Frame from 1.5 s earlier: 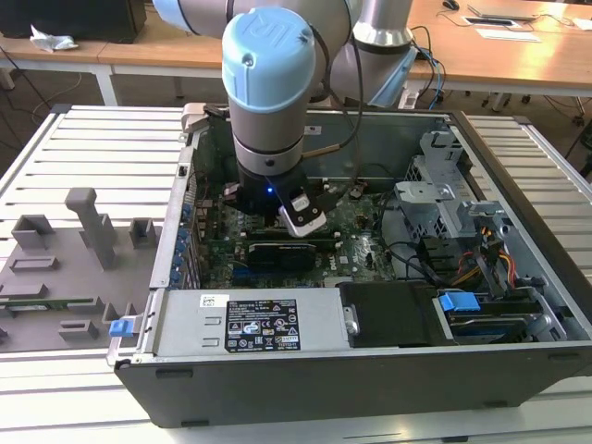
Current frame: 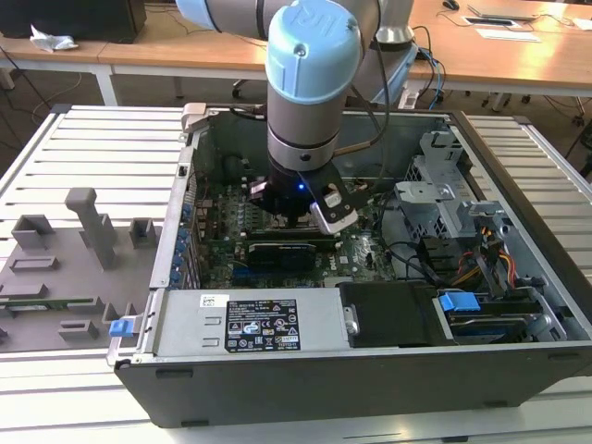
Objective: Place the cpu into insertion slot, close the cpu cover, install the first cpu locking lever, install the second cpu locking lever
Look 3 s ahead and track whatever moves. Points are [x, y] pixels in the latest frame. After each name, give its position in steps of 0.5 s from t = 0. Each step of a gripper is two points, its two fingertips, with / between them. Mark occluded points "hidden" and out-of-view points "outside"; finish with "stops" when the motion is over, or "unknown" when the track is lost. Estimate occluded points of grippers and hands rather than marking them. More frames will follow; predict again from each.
gripper: [294, 223]/[293, 223] [296, 222]/[295, 222] [297, 218]/[297, 218] [296, 211]/[296, 211] [297, 206]/[296, 206] stops

